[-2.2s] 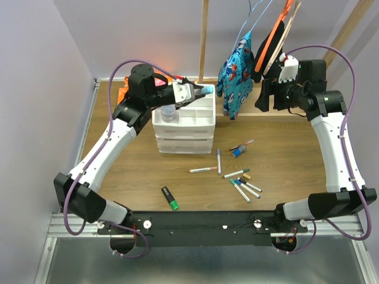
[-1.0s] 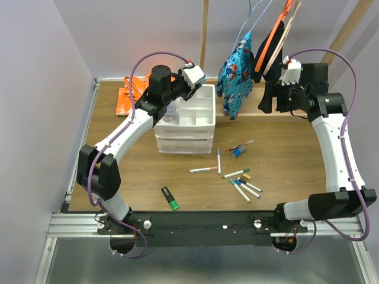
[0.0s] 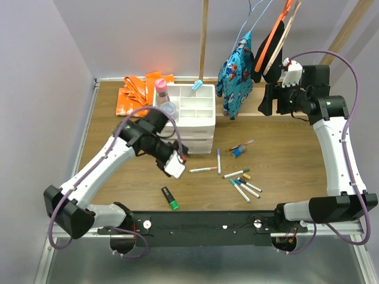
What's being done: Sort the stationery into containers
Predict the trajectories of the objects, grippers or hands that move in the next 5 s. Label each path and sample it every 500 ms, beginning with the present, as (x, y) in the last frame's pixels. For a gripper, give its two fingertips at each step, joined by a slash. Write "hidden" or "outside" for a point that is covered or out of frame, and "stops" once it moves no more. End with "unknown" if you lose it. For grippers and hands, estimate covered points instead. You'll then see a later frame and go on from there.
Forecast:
black highlighter with green cap: (170, 198) (170, 198) hidden hidden hidden (215, 98) hidden hidden hidden (190, 87) (190, 87)
robot's left gripper: (189, 158)/(181, 171) (178, 194)/(167, 201) (176, 198)/(166, 205) (177, 198)/(173, 201) (207, 147)/(203, 153) (209, 87)/(211, 93) (192, 69)/(197, 73) (194, 77)/(199, 81) (189, 77)/(197, 84) (183, 80)/(193, 92) (185, 155)/(187, 167)
robot's right gripper: (259, 108)/(277, 105) (259, 114)/(276, 111) (259, 114)/(276, 111) (258, 114)/(276, 111) (258, 114)/(275, 111) (258, 114)/(275, 110) (259, 117)/(277, 114) (261, 117)/(279, 115) (261, 118)/(279, 115) (261, 120)/(277, 114) (248, 156)/(256, 142)

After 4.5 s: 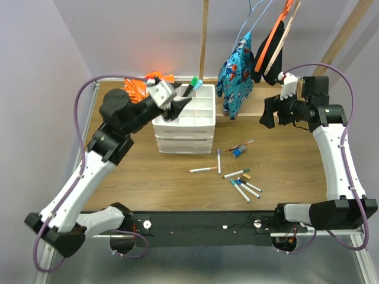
white marker with peach cap: (203, 170) hidden hidden (203, 170) (203, 169) (203, 169) (203, 169) (205, 168) (209, 150) (212, 101) (210, 91)
robot's left gripper: (183, 84)/(193, 97) (187, 158)/(188, 170) (208, 172)/(207, 182) (216, 171)/(216, 177) (214, 170)/(214, 174) (215, 168)/(215, 173) (214, 165)/(214, 171) (212, 169)/(212, 170) (227, 158)/(227, 159) (219, 92)/(219, 92) (218, 86)/(218, 86)
robot's right gripper: (261, 121)/(277, 114) (248, 156)/(255, 142) (248, 141)/(260, 129) (257, 135)/(273, 127) (258, 138)/(274, 129) (260, 137)/(276, 130) (260, 138)/(276, 131) (260, 140)/(276, 133) (260, 138)/(276, 131) (264, 126)/(281, 119) (275, 118)/(293, 114)

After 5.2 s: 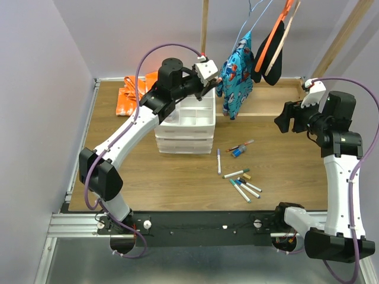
white marker with lavender cap: (219, 162) (219, 162) (219, 162) (219, 162) (219, 162) (219, 162) (219, 162) (219, 162) (224, 165) (220, 132) (208, 88)
robot's left gripper: (217, 82)/(218, 82) (217, 83)/(218, 85) (205, 86)/(209, 96) (193, 153)/(191, 164) (135, 114)/(149, 127) (109, 110)/(127, 119) (107, 112)/(126, 120) (107, 114)/(126, 121) (106, 114)/(125, 121) (127, 112)/(144, 123) (143, 108)/(158, 121)
robot's right gripper: (276, 119)/(293, 115) (274, 124)/(291, 120) (271, 129)/(287, 126) (268, 130)/(281, 129) (235, 152)/(247, 152) (217, 154)/(229, 153) (216, 153)/(225, 152) (216, 153)/(223, 152) (221, 153)/(221, 153) (217, 127)/(217, 127) (205, 74)/(205, 74)

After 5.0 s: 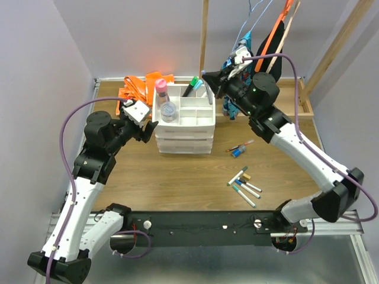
white marker with lavender cap: (208, 88) (203, 80) (203, 80) (207, 86) stops
robot's left gripper: (143, 108)/(158, 121) (139, 108)/(154, 120) (139, 108)/(154, 120) (137, 110)/(153, 123) (137, 112)/(153, 125) (143, 117)/(156, 130) (171, 127)/(178, 145) (149, 110)/(163, 126) (140, 109)/(155, 124) stops
robot's right gripper: (205, 74)/(205, 74) (199, 63)/(199, 63) (197, 69)/(201, 67) (206, 77)/(217, 71) (224, 151)/(229, 141) (223, 159)/(230, 149) (229, 157)/(237, 146) (240, 186)/(243, 173) (236, 191)/(239, 179) stops

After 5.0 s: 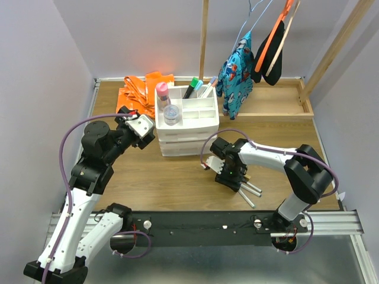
white marker with teal cap: (244, 196) (244, 196) (244, 196) (244, 196) (245, 194) (233, 177) (198, 114) (205, 88) (207, 75) (204, 81) (202, 86)
clear tube with pink cap: (163, 96) (163, 96) (163, 96) (163, 96) (163, 96) (163, 94) (162, 89) stops
robot's left gripper: (139, 111)/(154, 126) (138, 110)/(153, 126) (136, 110)/(152, 125) (135, 110)/(151, 125) (136, 111)/(152, 126) (138, 112)/(153, 128) (144, 110)/(158, 126) (143, 108)/(157, 124) (137, 103)/(152, 118) (125, 91)/(142, 104) (124, 74)/(142, 85)
robot's right gripper: (235, 191)/(238, 181) (229, 180)/(233, 171) (237, 190)/(239, 185) (237, 192)/(239, 186) (236, 191)/(237, 187) (223, 173)/(223, 173) (190, 109)/(190, 109) (201, 76)/(201, 76) (202, 63)/(202, 63) (201, 71)/(201, 71) (202, 78)/(203, 77)

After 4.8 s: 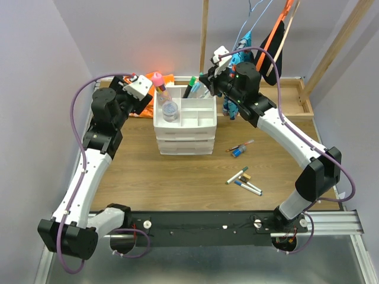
clear tube with pink cap: (162, 88) (162, 88) (162, 88) (163, 89) (166, 90) (168, 91) stops
robot's left gripper: (124, 80)/(142, 92) (124, 69)/(142, 79) (128, 61)/(146, 71) (139, 63)/(156, 73) (142, 65)/(158, 76) (141, 68)/(158, 78) (102, 74)/(125, 81) (156, 93)/(168, 111) (235, 150)/(236, 167) (247, 162)/(251, 172) (244, 170)/(248, 176)
robot's right gripper: (201, 77)/(201, 77) (202, 78)/(210, 73) (209, 70)/(218, 65) (213, 70)/(222, 64) (212, 72)/(222, 66) (212, 75)/(223, 68) (230, 146)/(235, 134) (246, 142)/(256, 136) (278, 106)/(298, 108) (290, 108)/(312, 113) (289, 113)/(310, 118)

